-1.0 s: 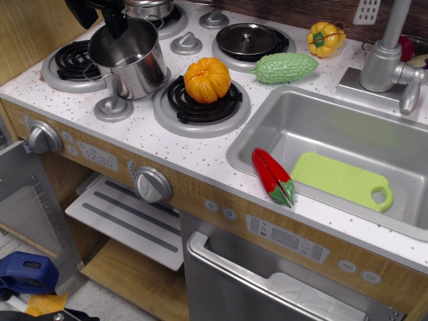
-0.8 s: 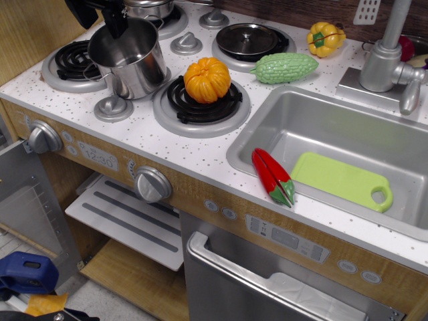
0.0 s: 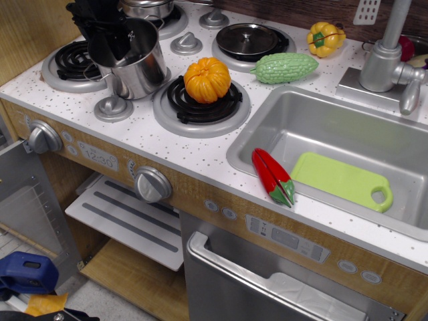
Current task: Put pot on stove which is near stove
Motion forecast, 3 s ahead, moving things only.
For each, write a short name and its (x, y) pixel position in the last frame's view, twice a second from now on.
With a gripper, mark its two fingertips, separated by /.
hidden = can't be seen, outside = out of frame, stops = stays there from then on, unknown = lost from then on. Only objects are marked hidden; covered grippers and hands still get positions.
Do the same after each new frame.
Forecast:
steel two-handled pot: (127, 58) (121, 51) (106, 37) (96, 39) (90, 47) (82, 34) (79, 33)
black robot gripper: (93, 49)/(120, 59) (97, 46)/(105, 48) (82, 30)/(90, 33) (71, 28)/(78, 30) (66, 35)/(73, 37) (58, 20)/(66, 22) (58, 20)/(65, 23)

